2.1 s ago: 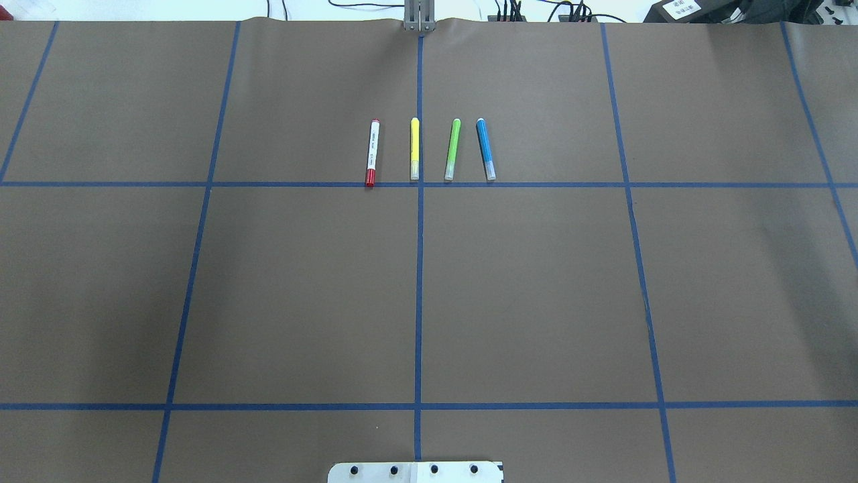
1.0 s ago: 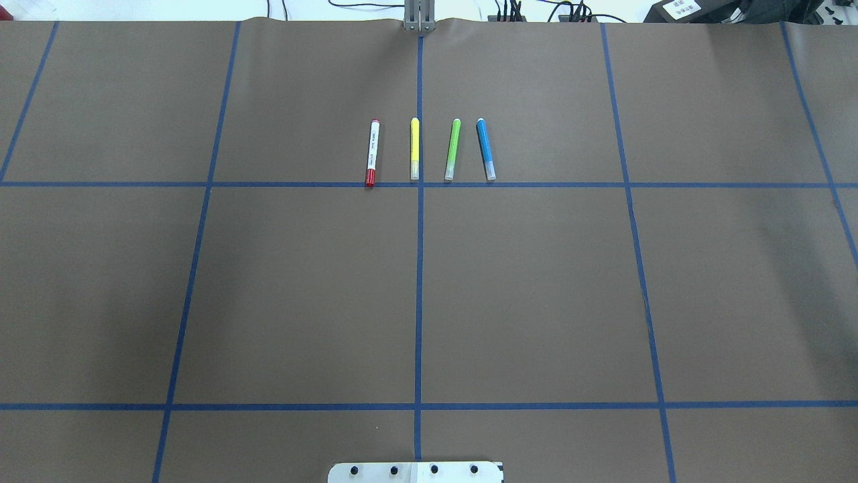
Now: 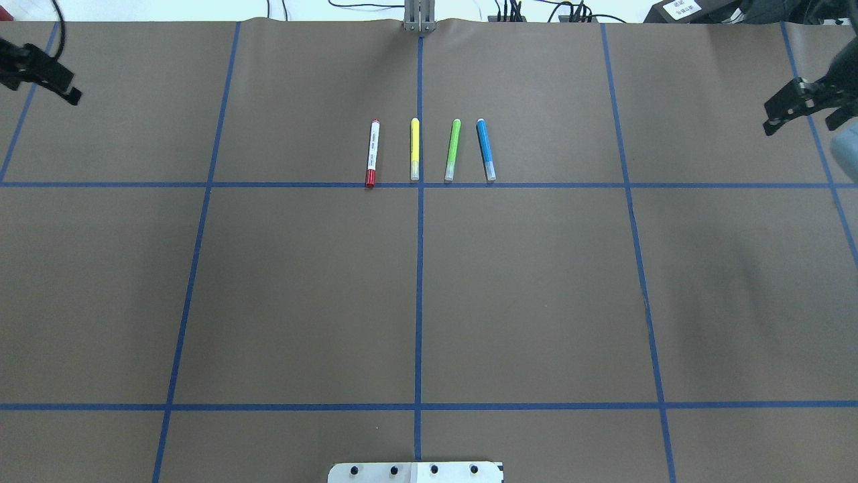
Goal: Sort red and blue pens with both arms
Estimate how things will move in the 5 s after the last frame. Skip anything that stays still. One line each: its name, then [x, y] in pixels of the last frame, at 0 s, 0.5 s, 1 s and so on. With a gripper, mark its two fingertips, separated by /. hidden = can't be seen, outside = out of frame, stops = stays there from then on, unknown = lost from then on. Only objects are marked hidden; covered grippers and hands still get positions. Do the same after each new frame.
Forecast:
robot's left gripper: [20, 89]/[74, 103] [150, 95]/[201, 105] [251, 119]/[296, 127] [304, 125]/[351, 132] [336, 141]/[381, 147] [343, 147]/[387, 154] [346, 151]/[385, 157] [358, 161]/[388, 164] [365, 165]/[389, 167] stops
robot's right gripper: [772, 134]/[830, 129] [714, 144]/[768, 139] [660, 163]/[711, 158] [621, 162]/[670, 159] [609, 160]/[658, 158] stops

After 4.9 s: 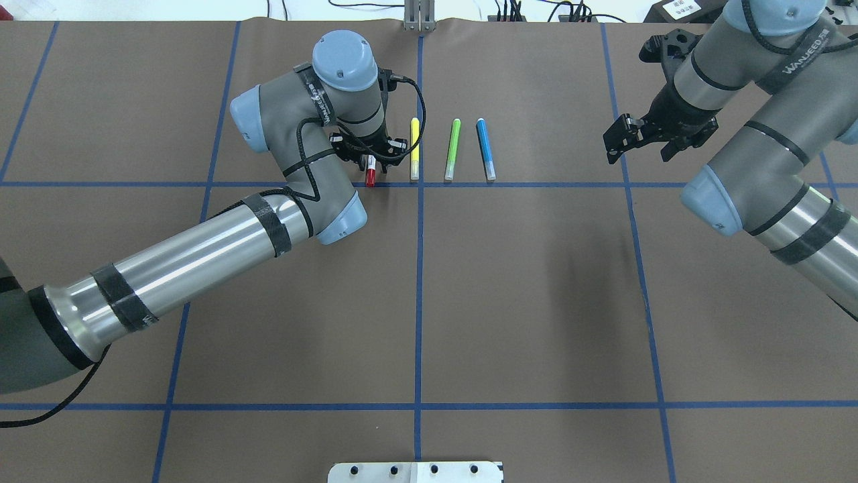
red and white marker: [373, 153] [373, 153] [371, 150] [351, 118] [331, 86] [319, 69] [313, 62] [312, 62] [311, 64] [300, 74] [287, 80]
robot's left gripper: [366, 167]/[386, 169] [365, 168]/[384, 170] [370, 169]/[379, 170] [370, 150]/[378, 150] [336, 108]/[344, 108] [312, 83]/[320, 82] [310, 82]/[318, 82] [310, 82]/[318, 82] [309, 85]/[317, 84] [296, 98]/[304, 97] [282, 102]/[291, 102]
robot's right gripper: [611, 160]/[660, 158] [611, 160]/[660, 158] [611, 160]/[660, 158] [611, 156]/[660, 154] [569, 144]/[618, 146] [516, 142]/[563, 141] [490, 148]/[535, 144] [477, 159]/[517, 154] [482, 167]/[511, 163] stops

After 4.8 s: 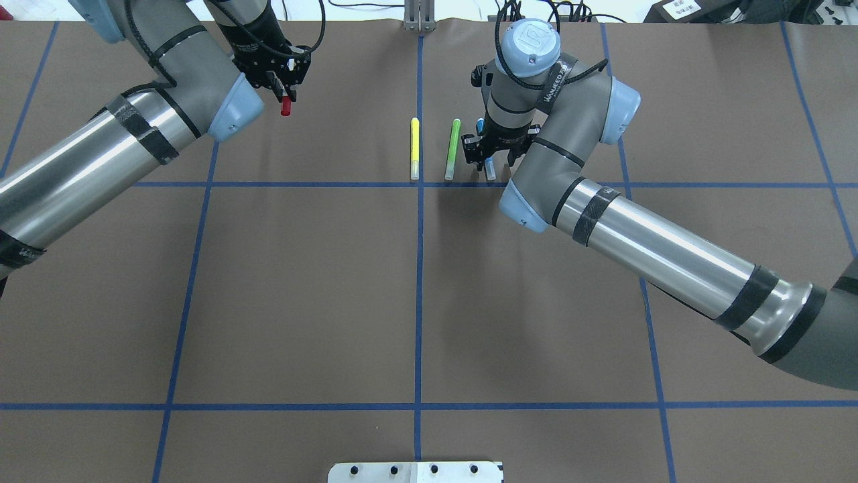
red and white marker: [288, 79] [285, 81] [283, 82] [262, 81] [217, 75] [112, 52] [7, 19] hidden hidden hidden hidden
blue pen: [485, 149] [486, 149] [487, 149] [497, 139] [522, 120] [641, 118] [748, 126] hidden hidden hidden hidden
robot's left gripper: [285, 101]/[294, 100] [281, 103]/[290, 102] [281, 103]/[289, 102] [274, 104]/[283, 103] [210, 96]/[219, 95] [113, 73]/[123, 74] outside outside outside outside outside
robot's right gripper: [480, 167]/[508, 163] [478, 169]/[504, 165] [484, 169]/[495, 168] [483, 156]/[491, 155] [523, 138]/[531, 136] [640, 141]/[648, 137] [760, 150]/[770, 145] outside outside outside outside

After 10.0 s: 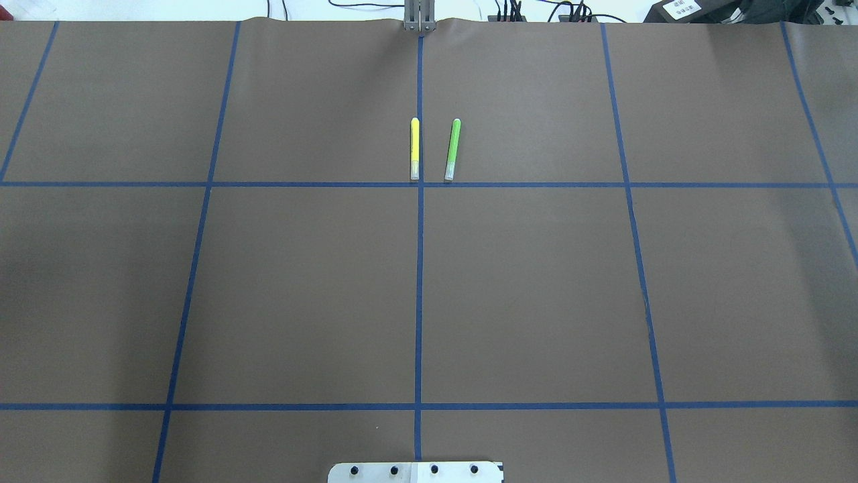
robot's right gripper: outside outside outside outside outside outside outside outside outside outside [853, 171]/outside

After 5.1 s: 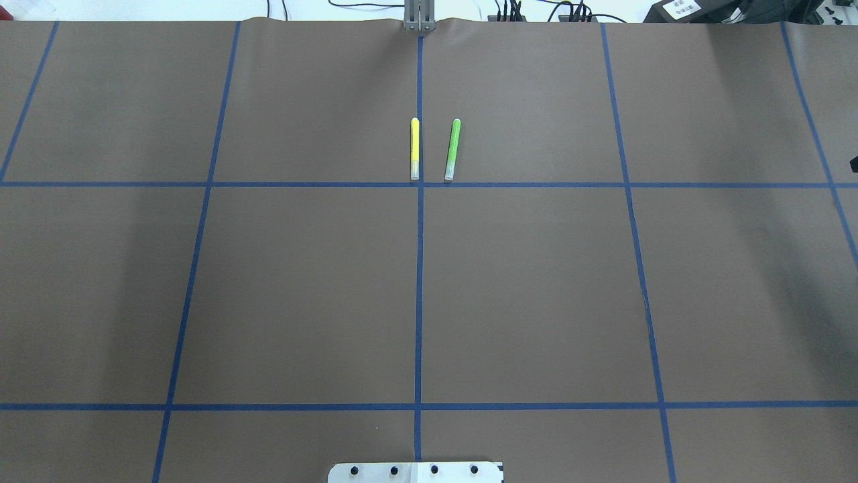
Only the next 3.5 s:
robot's right gripper: [853, 170]/outside [854, 166]/outside outside outside outside outside stops

